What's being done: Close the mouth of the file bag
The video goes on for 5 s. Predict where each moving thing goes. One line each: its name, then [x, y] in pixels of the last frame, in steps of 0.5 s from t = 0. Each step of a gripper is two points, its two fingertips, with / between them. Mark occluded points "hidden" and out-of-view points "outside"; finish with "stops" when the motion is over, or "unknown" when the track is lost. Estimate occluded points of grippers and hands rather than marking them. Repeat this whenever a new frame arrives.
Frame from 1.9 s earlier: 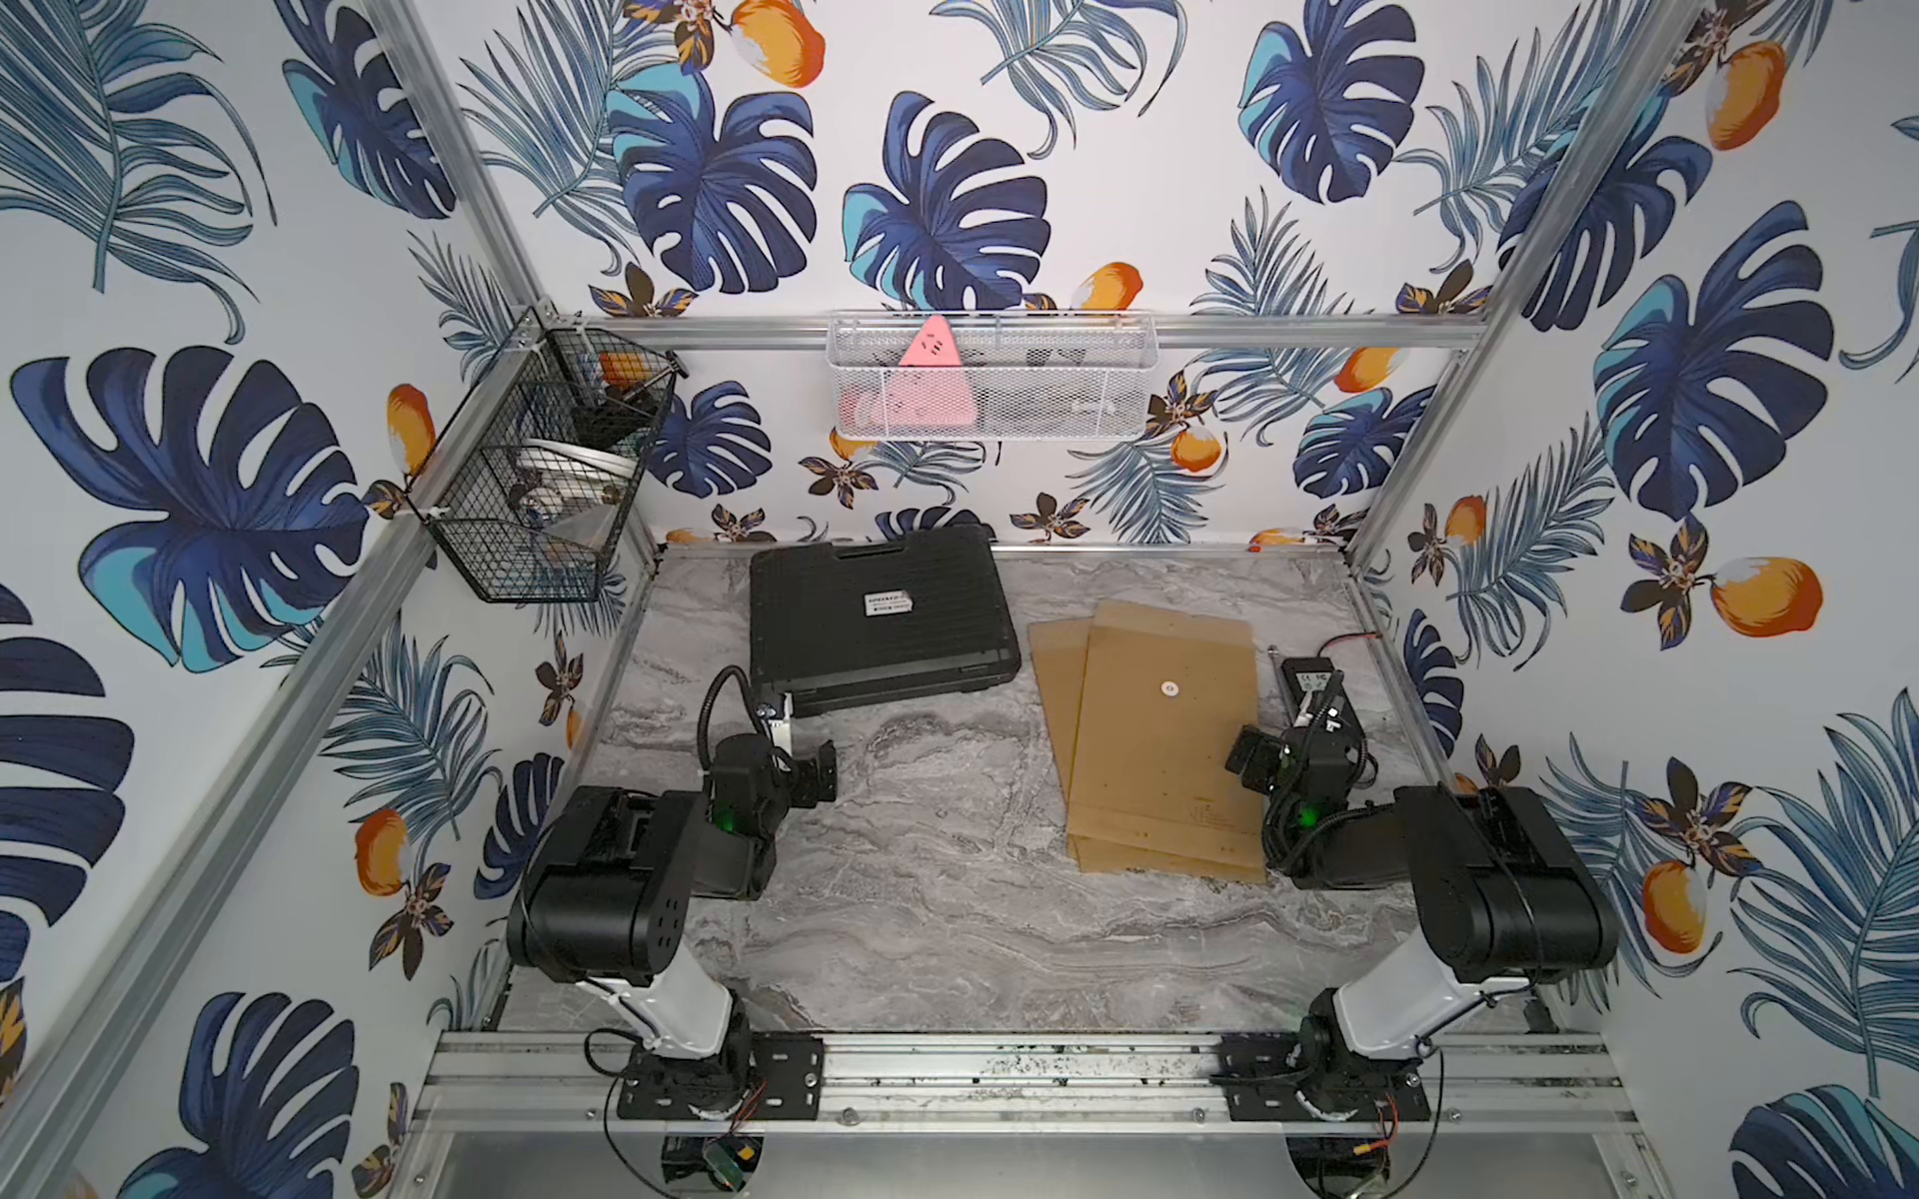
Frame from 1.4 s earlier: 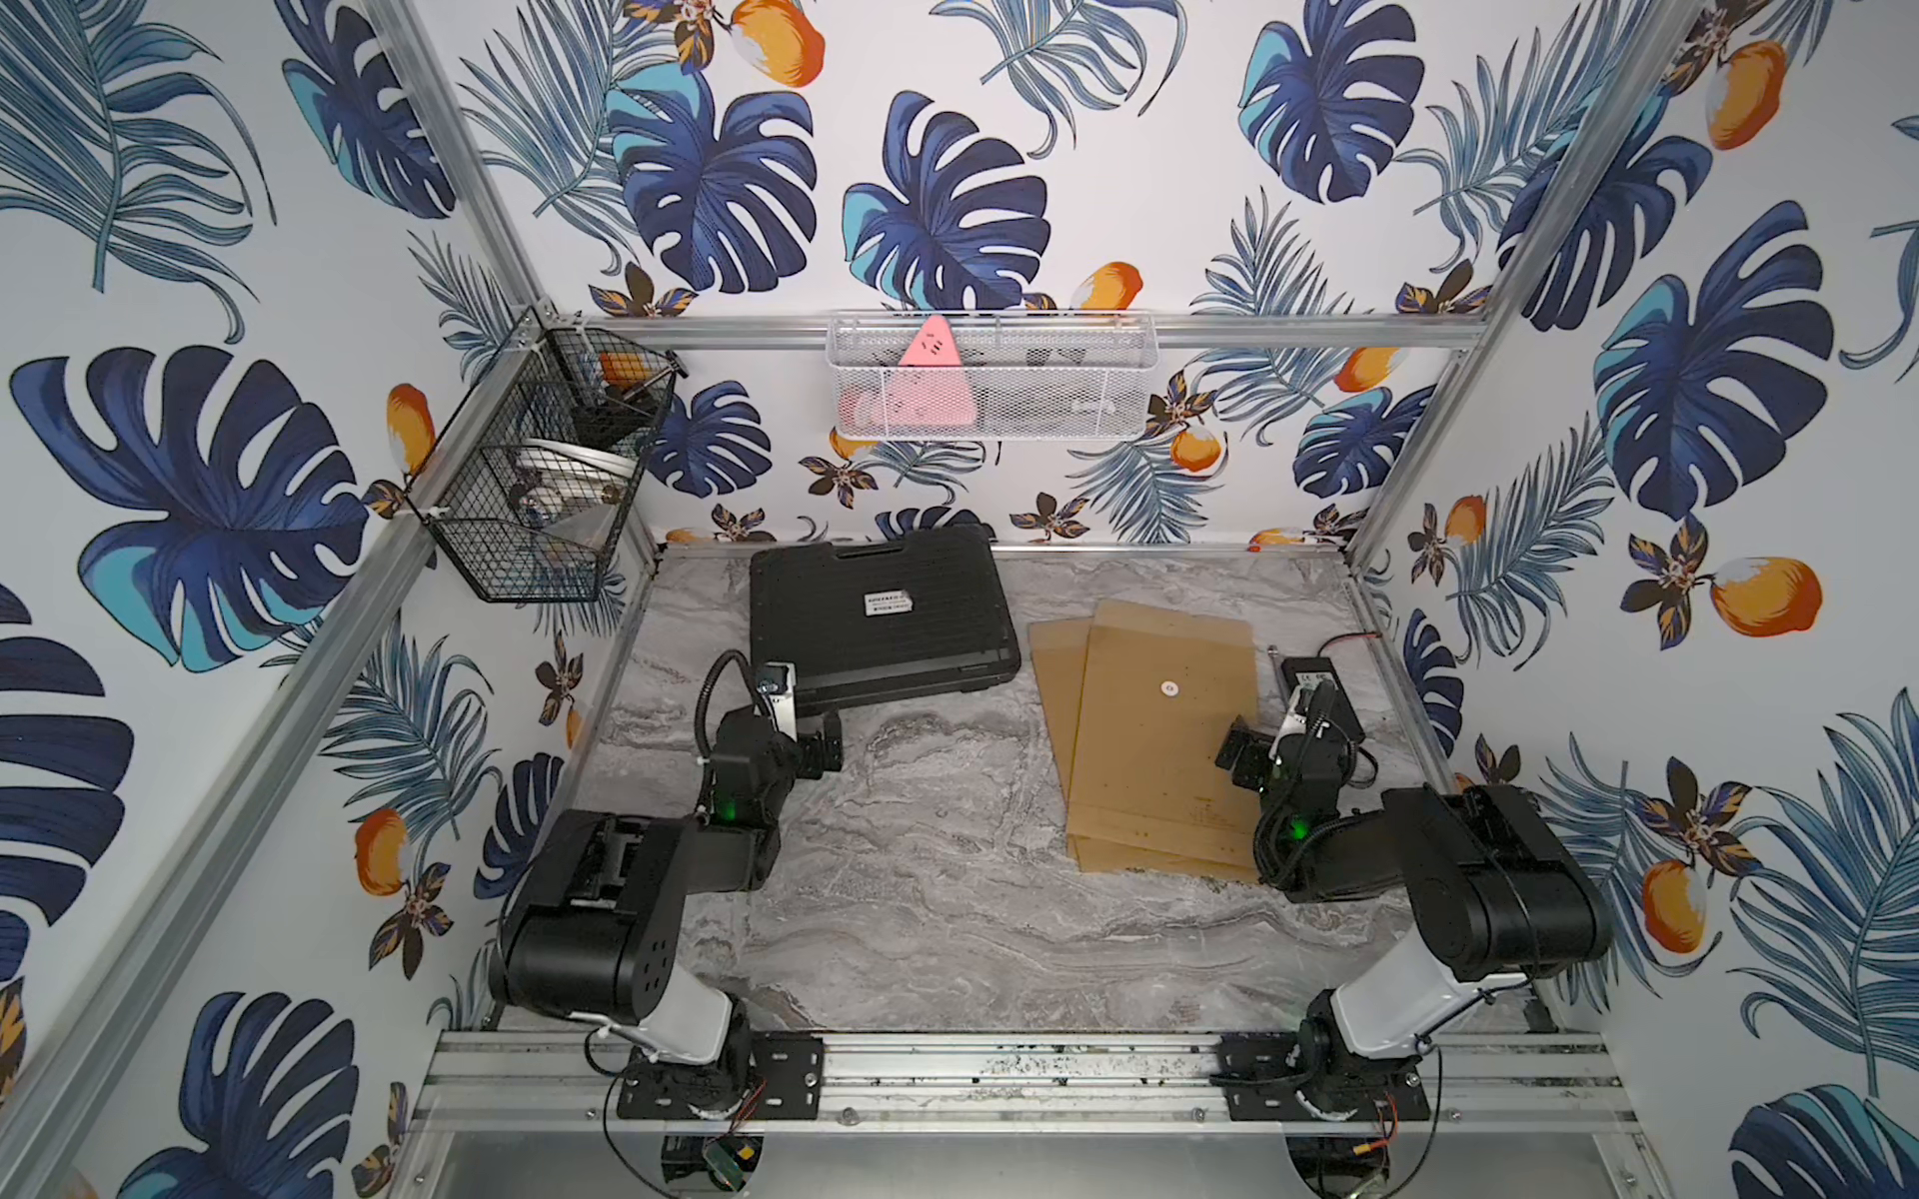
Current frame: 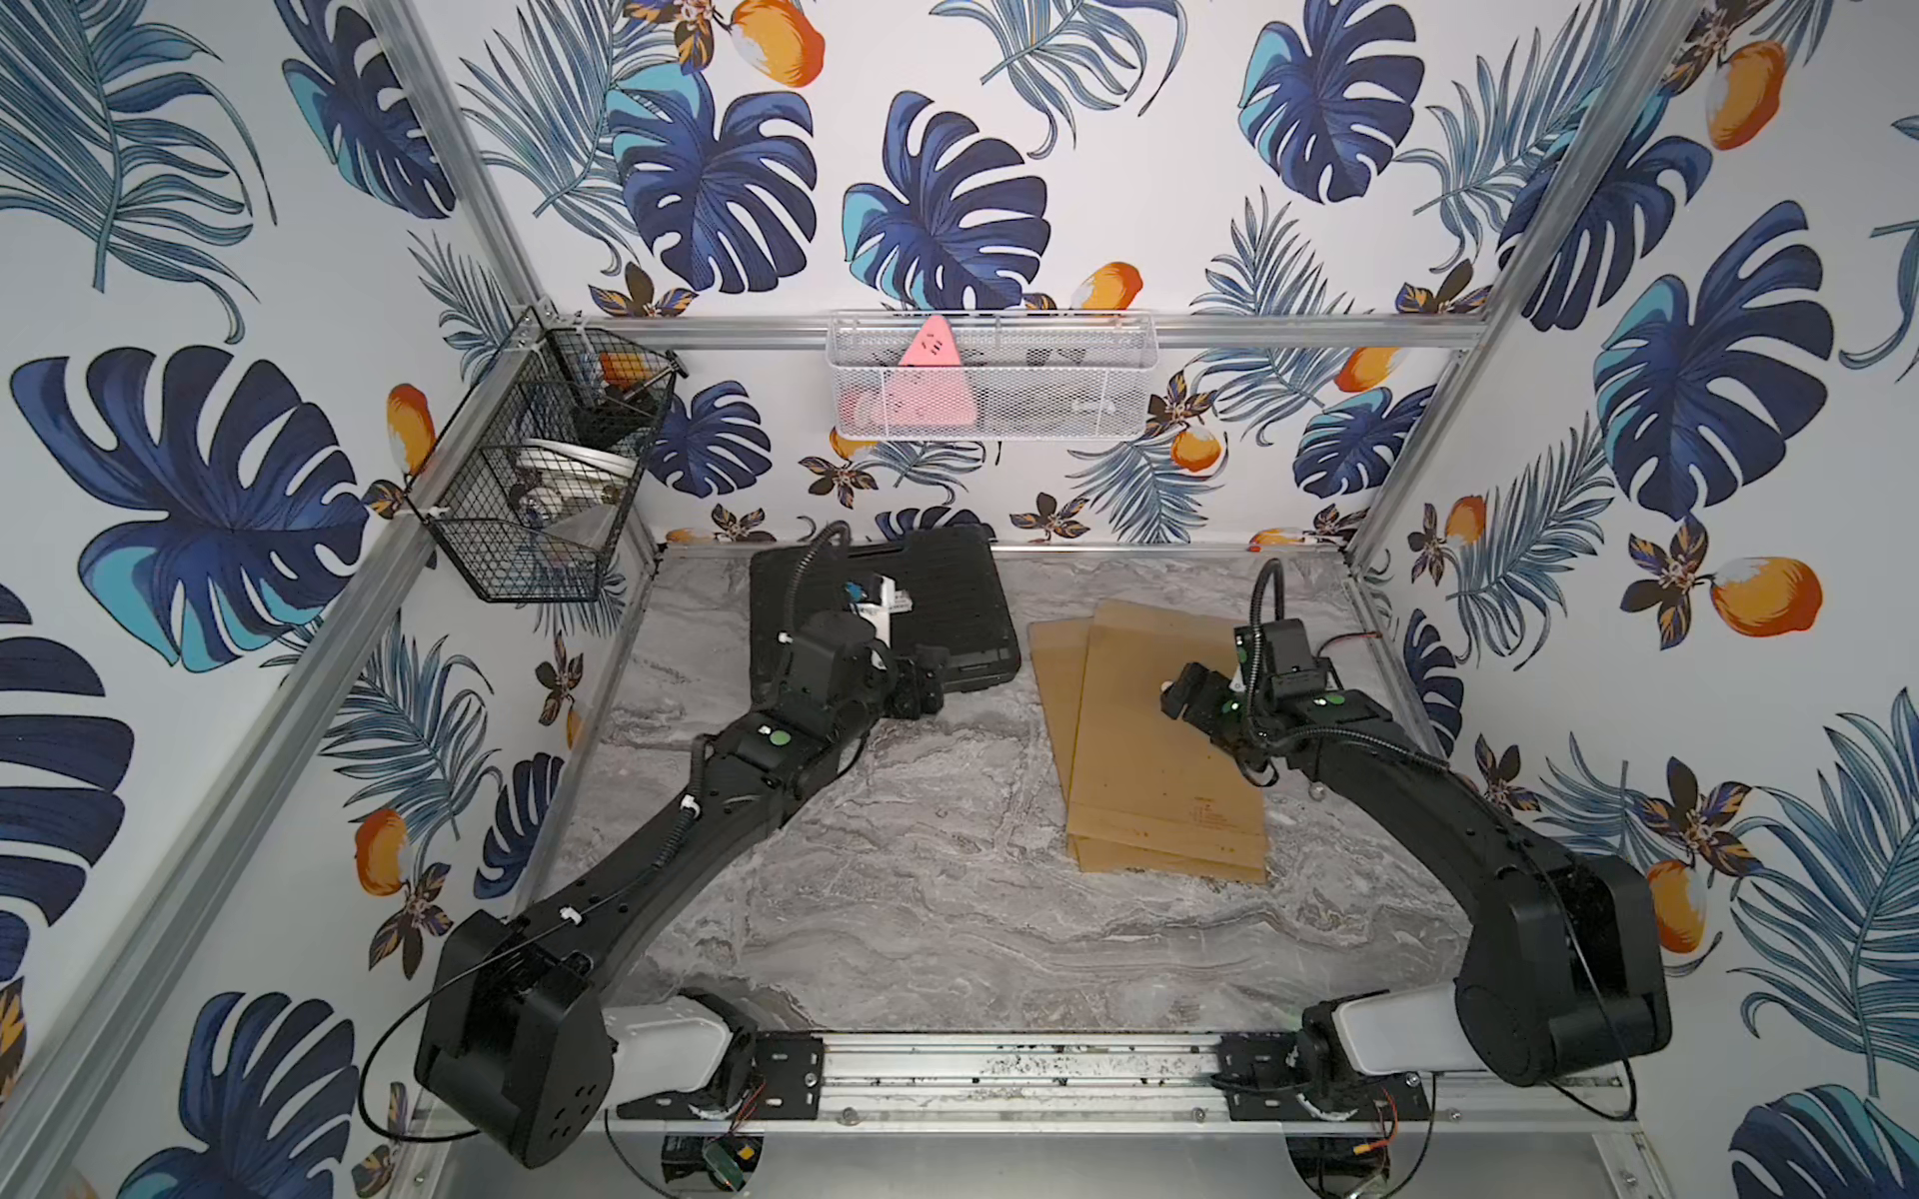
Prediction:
robot's left gripper: [885, 653]/[946, 656] [965, 701]/[1031, 720] [967, 707]/[1029, 726] [1060, 748]/[1123, 774] [1053, 772]/[1114, 793] [1061, 767]/[1115, 784] [1071, 770]/[1121, 786] [1061, 784]/[1112, 797] [1026, 775]/[1071, 767] [1032, 758]/[1071, 743] [1038, 783]/[1080, 771]
robot's right gripper: [1165, 697]/[1222, 734] [1133, 761]/[1190, 794] [1118, 780]/[1174, 808] [1242, 762]/[1273, 793] [1221, 774]/[1250, 805] [1207, 729]/[1228, 760] [1216, 733]/[1237, 760] [1225, 751]/[1230, 757] [1224, 728]/[1225, 730] stops

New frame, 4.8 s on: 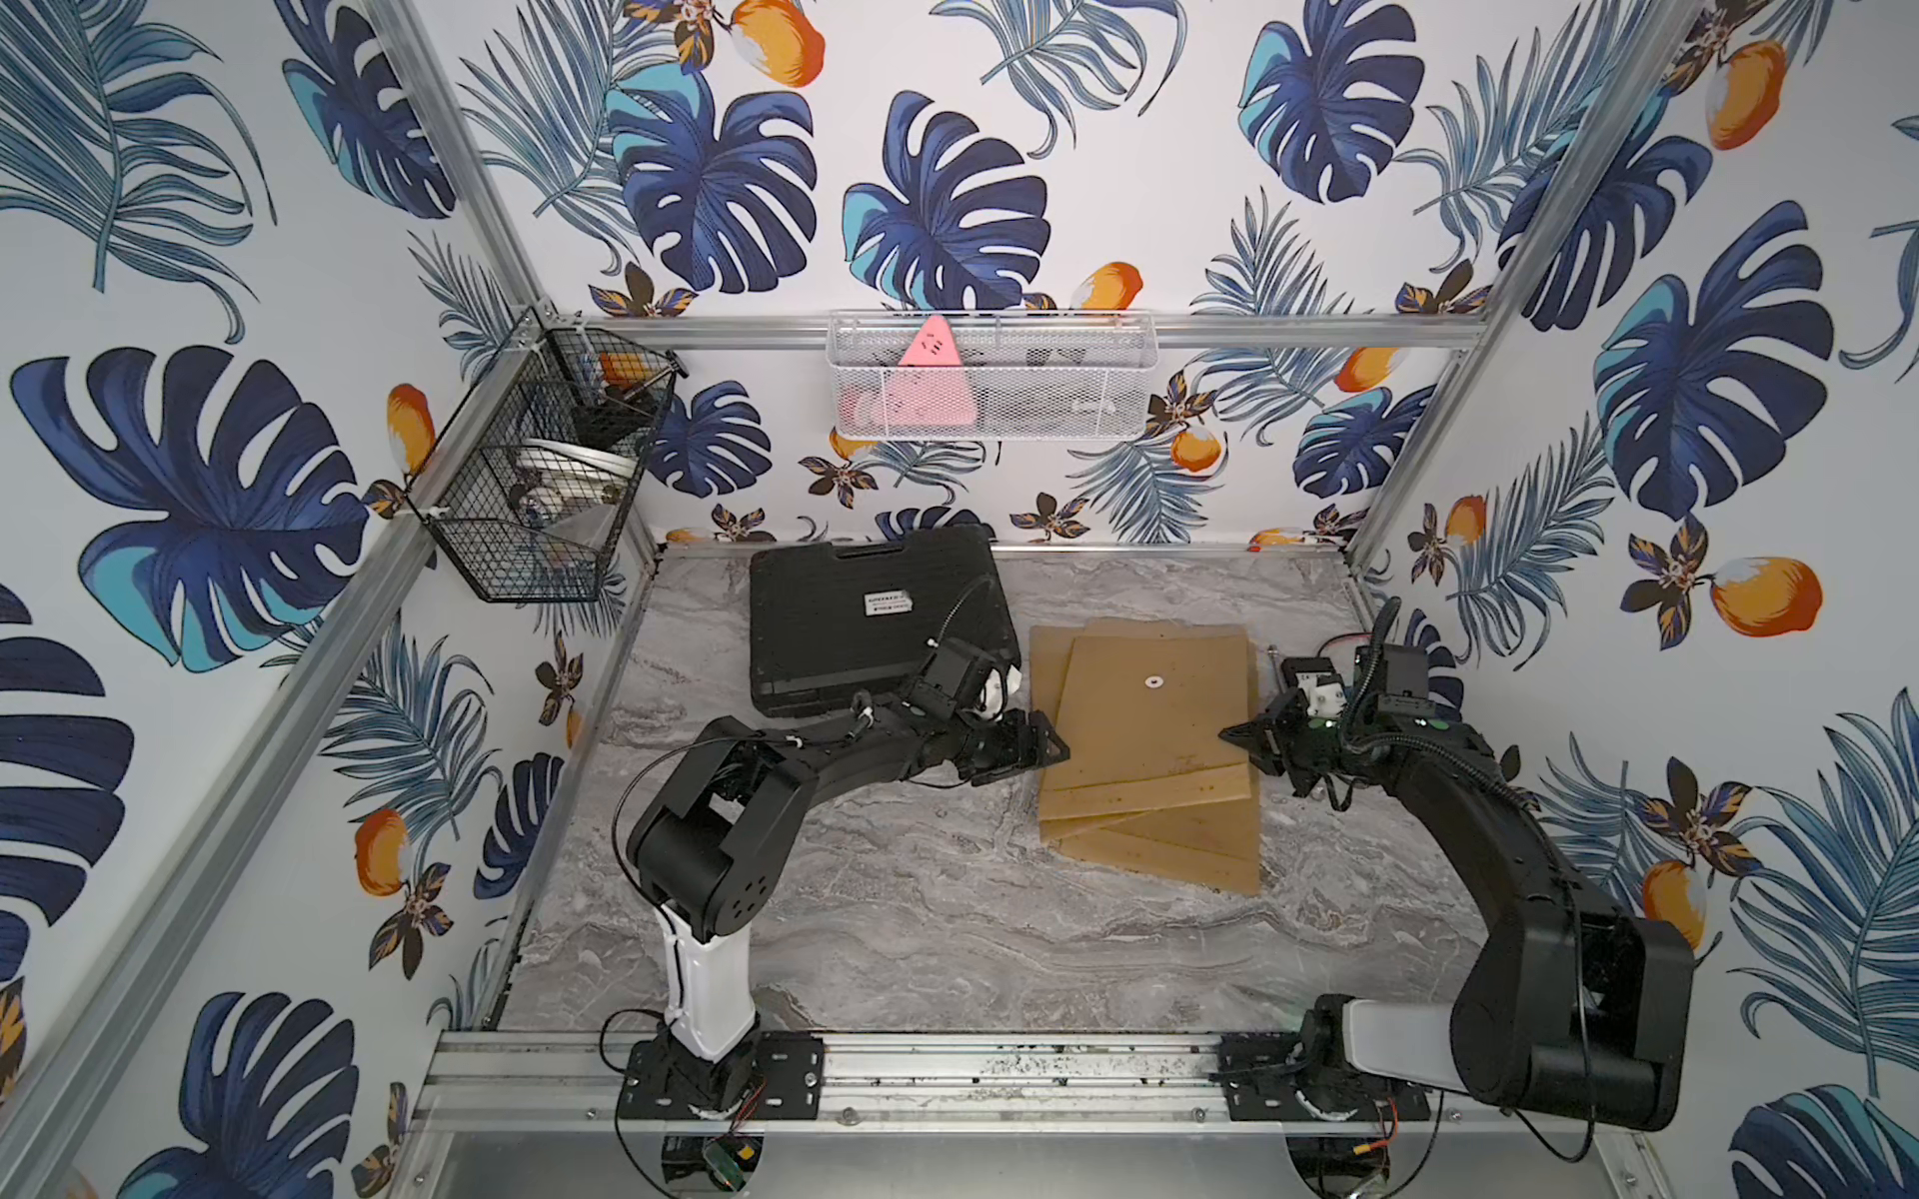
brown paper file bag with red lettering: [1148, 716] [1148, 713] [1148, 716] [1158, 716] [1169, 716] [1181, 713] [1177, 701] [1163, 654] [1126, 608] [1120, 608] [1099, 642]
robot's left gripper: [1026, 768]/[1068, 756] [1029, 753]/[1075, 746] [1040, 757]/[1085, 752] [1064, 765]/[1091, 758] [1087, 739]/[1088, 738] [1093, 721]/[1094, 721] [1090, 714]/[1090, 714] [1012, 678]/[1037, 657] [999, 676]/[1022, 647] [1025, 624]/[1030, 600] [1016, 594]/[1019, 582]
robot's right gripper: [1222, 734]/[1223, 737] [1222, 738]/[1223, 741] [1220, 741]/[1221, 743] [1221, 739]/[1222, 741] [1225, 733]/[1234, 754] [1233, 731]/[1253, 773] [1241, 715]/[1244, 724] [1233, 661]/[1233, 663] [1183, 627]/[1183, 628] [1164, 629]/[1164, 630] [1157, 678]/[1157, 680]

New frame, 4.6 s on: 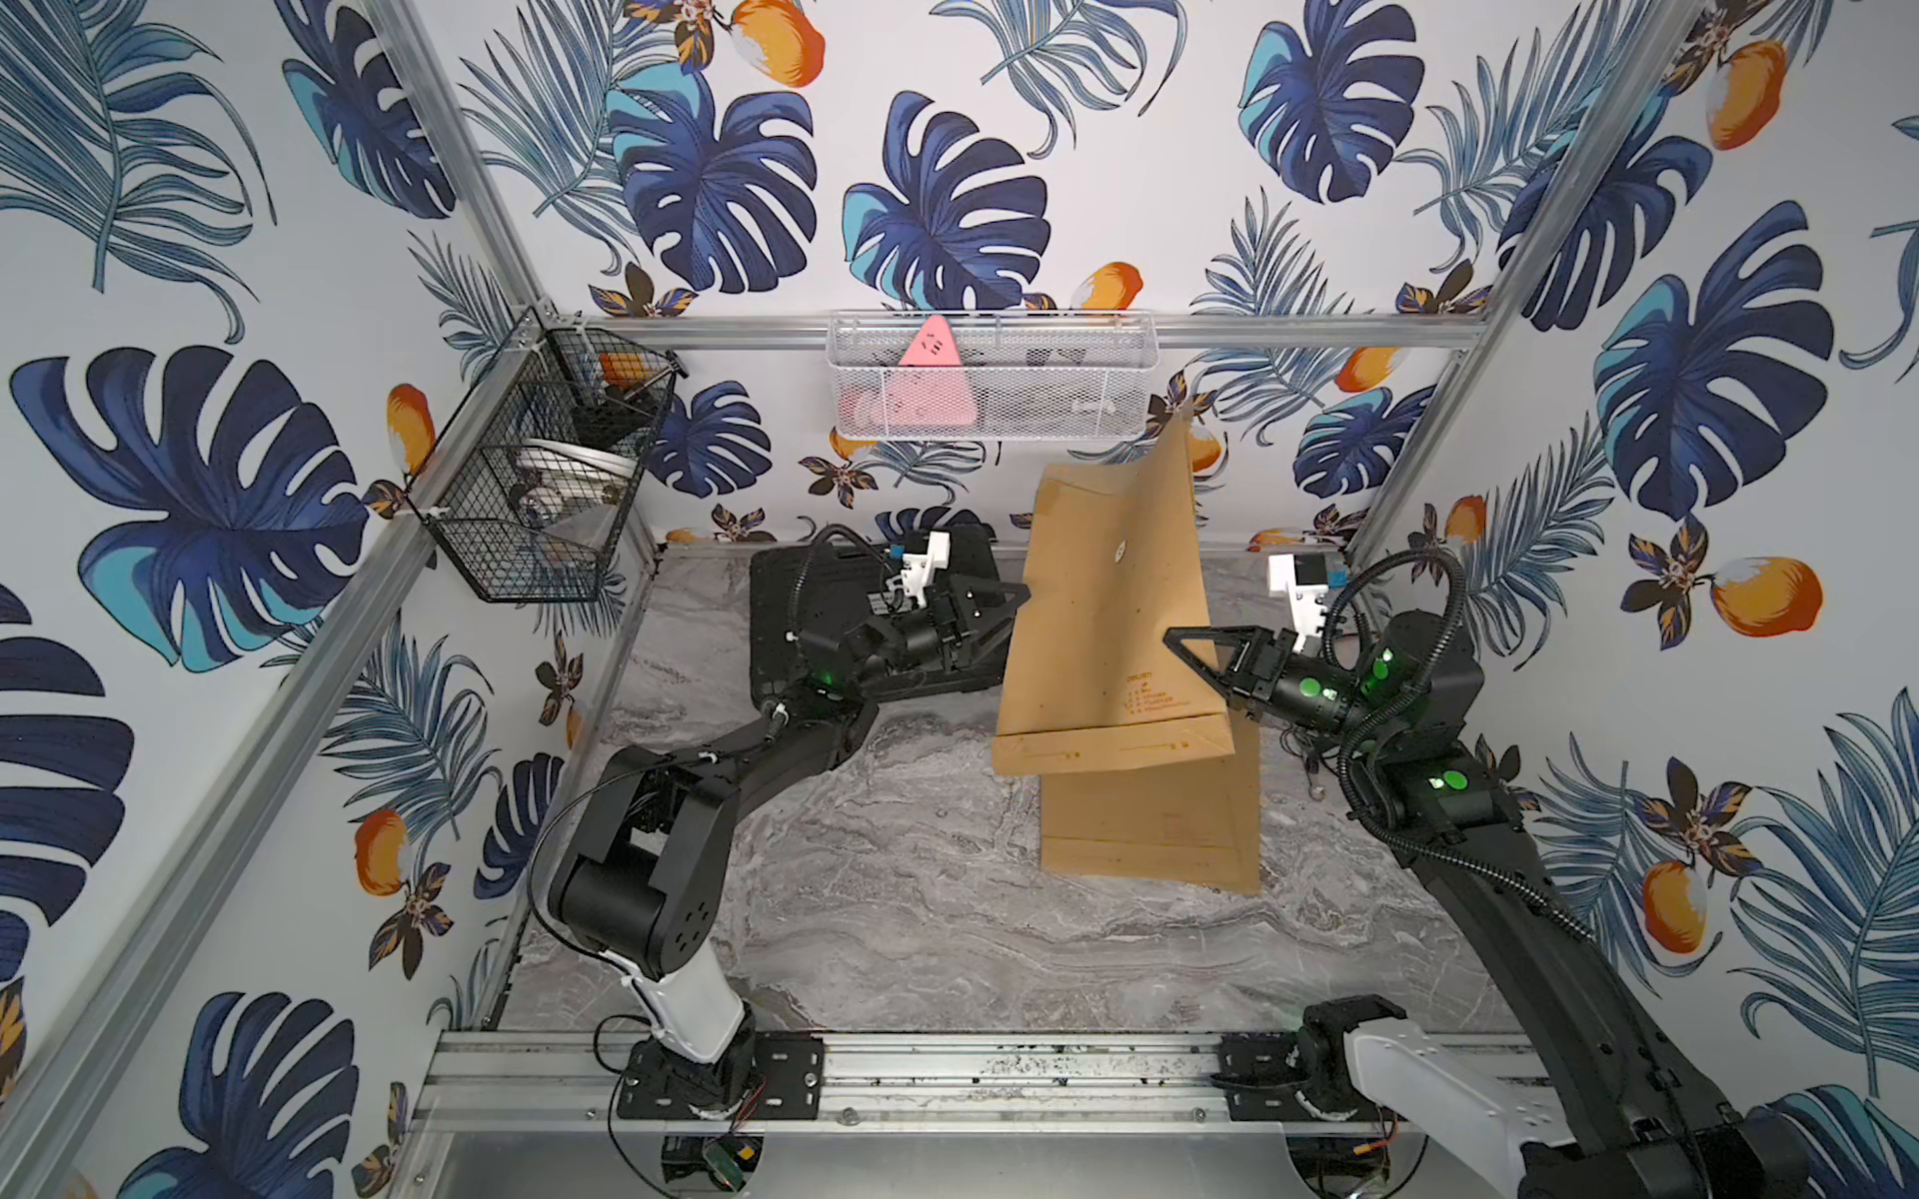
brown paper file bag with red lettering: [1118, 608] [1094, 650] [1103, 755] [1083, 847] [1068, 920] [1068, 920] [1068, 920] [1068, 920] [1070, 920] [1076, 916] [1057, 898]
robot's left gripper: [1021, 611]/[1025, 590] [1017, 594]/[1020, 586] [1020, 602]/[1020, 602] [996, 638]/[1002, 633] [992, 775]/[1013, 774] [1014, 834]/[1036, 835] [1011, 856]/[1033, 856] [992, 823]/[1015, 823] [995, 843]/[1018, 844] [1004, 848]/[1026, 850] [998, 832]/[1021, 835]
robot's right gripper: [1165, 638]/[1165, 638] [1155, 682]/[1155, 683] [1146, 694]/[1147, 696] [1131, 689]/[1146, 703] [1120, 807]/[1168, 830] [1194, 894]/[1269, 953] [1176, 927]/[1242, 995] [1124, 833]/[1164, 896] [1182, 886]/[1251, 951] [1180, 936]/[1239, 997] [1157, 910]/[1206, 968]

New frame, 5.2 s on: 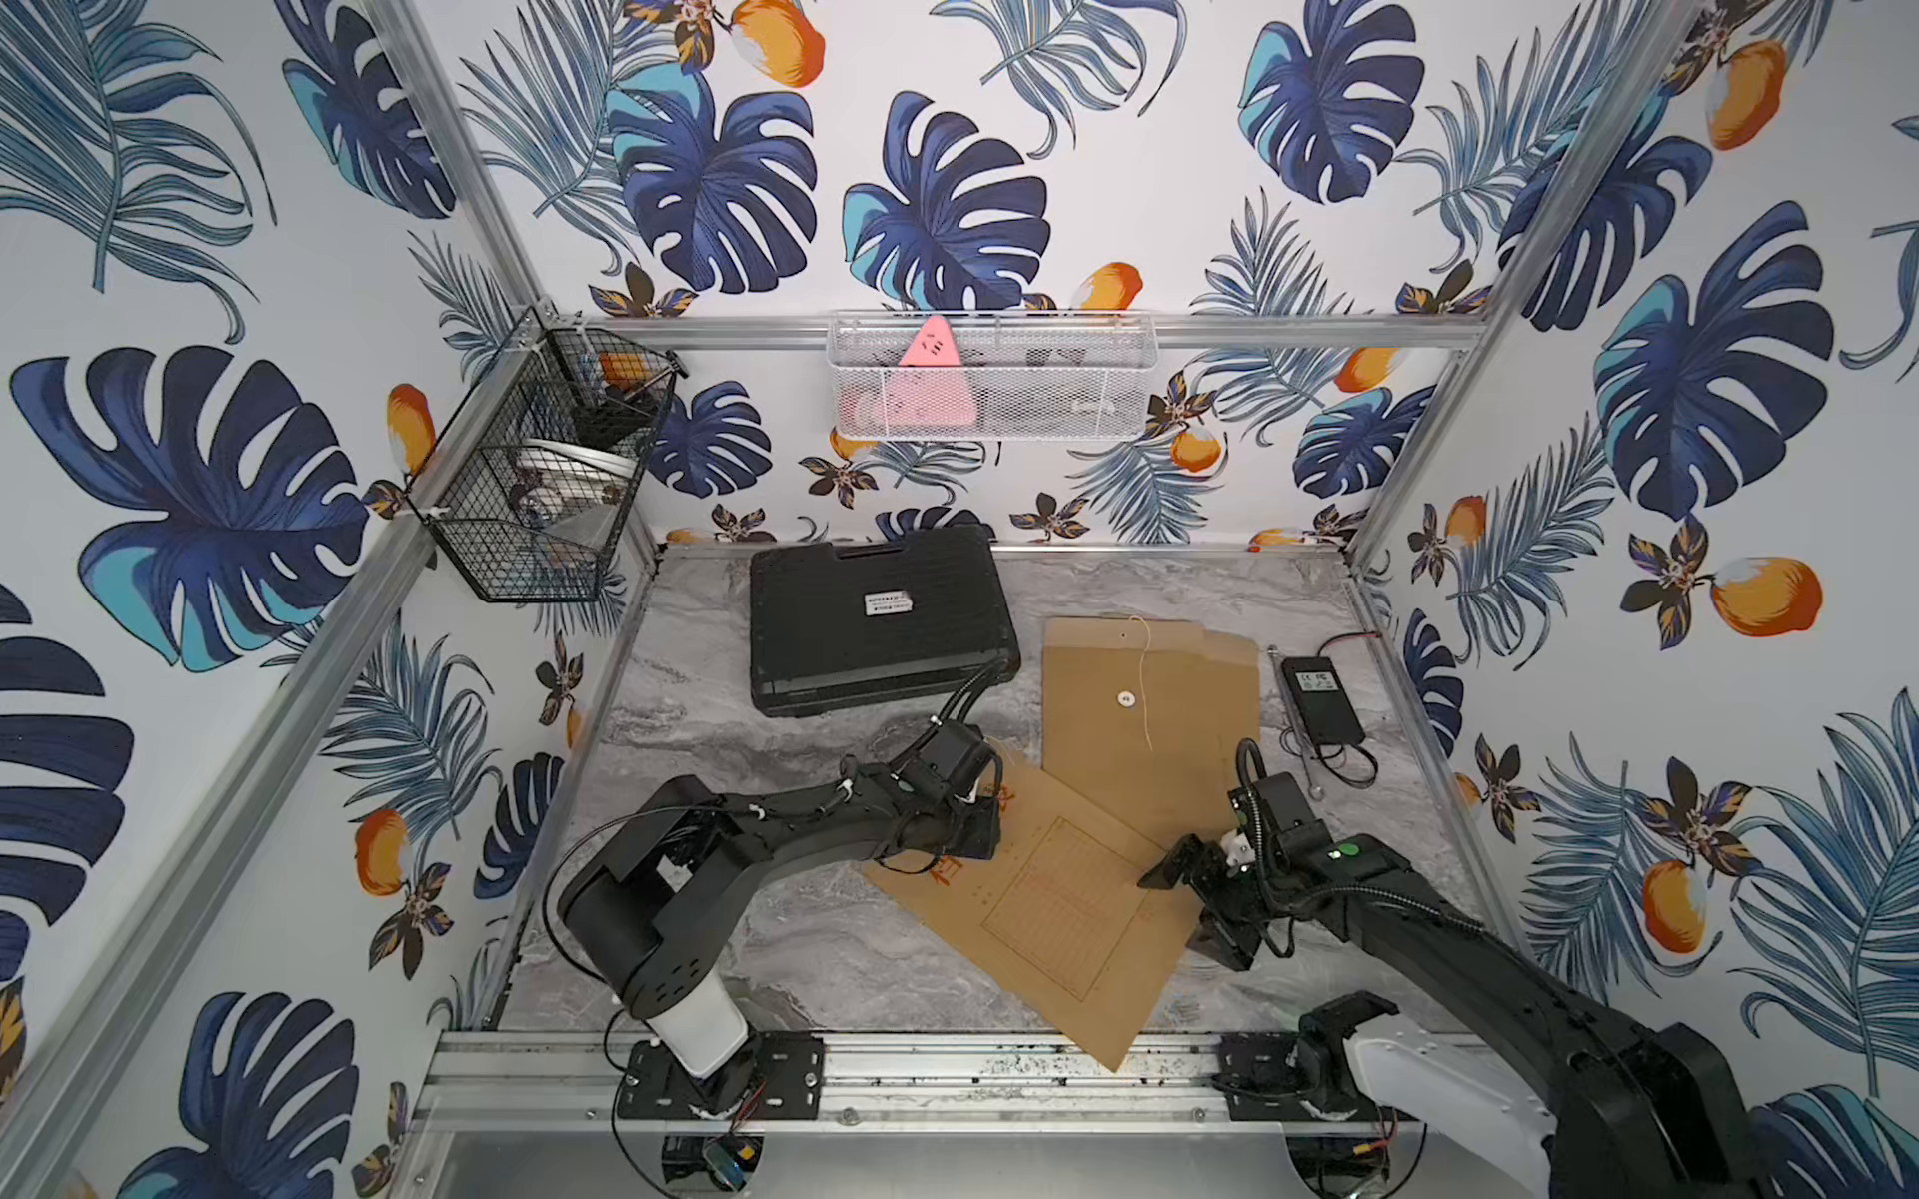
brown paper file bag with red lettering: [1046, 890] [1037, 869] [1046, 855] [1040, 848] [1035, 810] [1058, 767] [1076, 755] [1085, 721] [1093, 675] [1100, 632] [1100, 627]
robot's left gripper: [972, 833]/[997, 835] [959, 843]/[981, 845] [972, 836]/[988, 837] [973, 833]/[989, 834] [926, 776]/[964, 775] [978, 843]/[1022, 810] [1017, 862]/[1055, 822] [985, 787]/[1027, 754] [959, 709]/[1038, 757] [1018, 736]/[1068, 811] [1068, 658]/[1105, 713]
robot's right gripper: [1141, 885]/[1186, 942] [1132, 871]/[1175, 924] [1122, 875]/[1153, 913] [1123, 854]/[1134, 871] [1126, 793]/[1127, 796] [1135, 736]/[1135, 739] [1145, 720]/[1145, 724] [1158, 720]/[1157, 723] [1172, 633]/[1172, 636] [1158, 594]/[1158, 597] [1147, 588]/[1147, 591]

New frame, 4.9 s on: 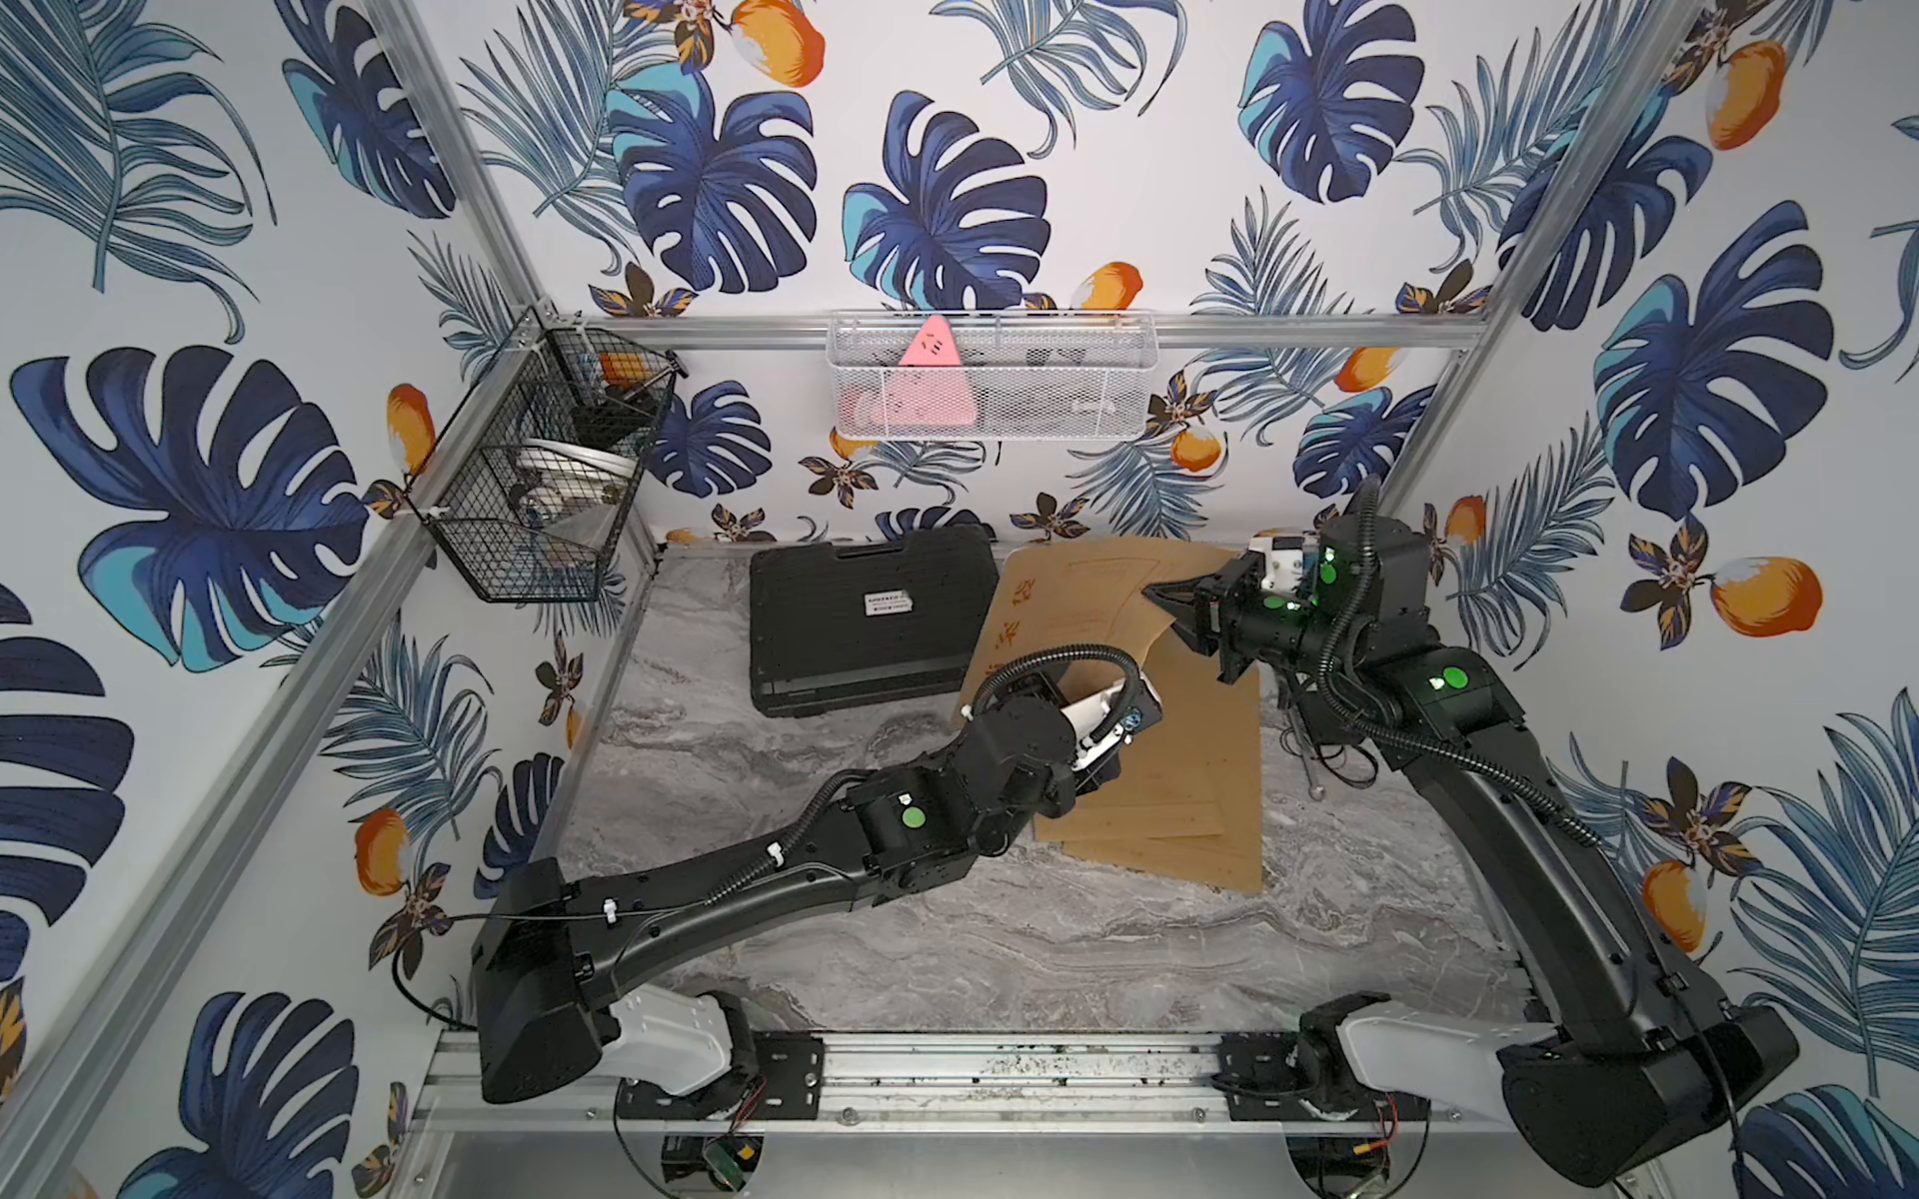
brown paper file bag with red lettering: [1097, 629] [1116, 611] [1125, 564] [1070, 447] [1014, 439] [1024, 449] [1041, 476] [1127, 525] [1173, 598] [1114, 653] [1114, 642]
robot's left gripper: [1066, 662]/[1106, 720] [1098, 655]/[1100, 659] [1043, 529]/[1046, 531] [1017, 483]/[1020, 484] [990, 490]/[993, 490] [1023, 497]/[1026, 497] [1024, 524]/[1026, 523] [956, 599]/[1020, 594] [894, 629]/[952, 621] [925, 620]/[969, 606] [969, 577]/[998, 588]
robot's right gripper: [1145, 590]/[1146, 593] [1175, 557]/[1175, 576] [1197, 564]/[1187, 631] [1258, 552]/[1241, 628] [1122, 584]/[1111, 653] [1085, 556]/[1048, 618] [1123, 543]/[1108, 563] [1213, 531]/[1212, 534] [1155, 538]/[1157, 539] [1143, 599]/[1146, 598] [1124, 629]/[1126, 627]

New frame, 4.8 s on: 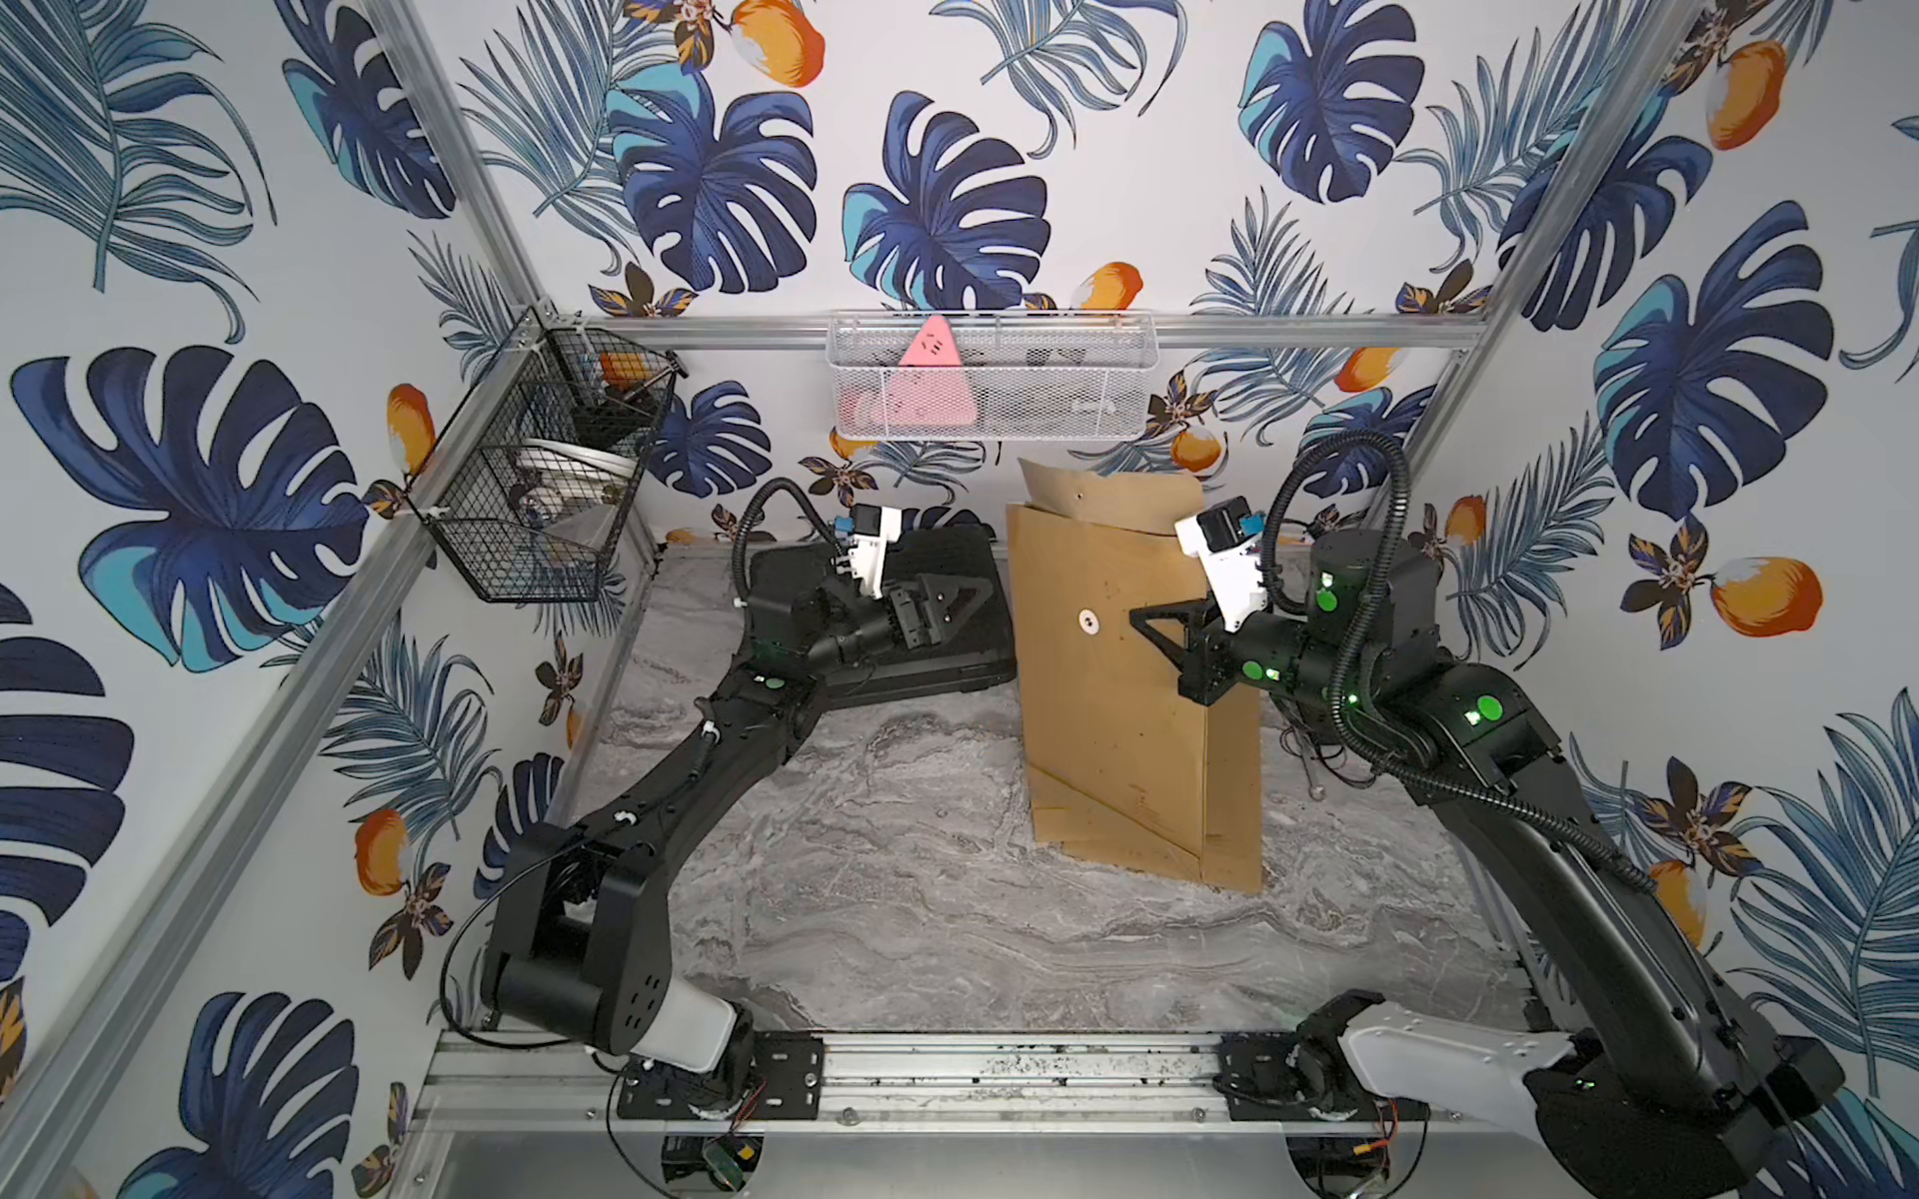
brown paper file bag with red lettering: [1112, 653] [1116, 630] [1123, 615] [1124, 611] [1120, 611] [1092, 598] [1072, 613] [1054, 653] [1050, 705] [1050, 695] [1043, 673]
robot's left gripper: [954, 588]/[988, 586] [987, 571]/[1000, 590] [1030, 565]/[1018, 586] [1013, 559]/[1010, 564] [1040, 578]/[1034, 586] [1002, 553]/[1002, 554] [990, 577]/[990, 578] [1003, 607]/[1003, 609] [1034, 665]/[1034, 668] [1036, 680]/[1036, 683] [1038, 657]/[1038, 661]
robot's right gripper: [1131, 616]/[1134, 615] [1152, 610]/[1153, 607] [1159, 589]/[1160, 587] [1176, 580]/[1177, 579] [1181, 575]/[1182, 574] [1180, 577]/[1197, 566] [1241, 564]/[1285, 574] [1255, 491]/[1301, 513] [1090, 595]/[1142, 597] [1105, 624]/[1160, 631] [1163, 664]/[1211, 684]

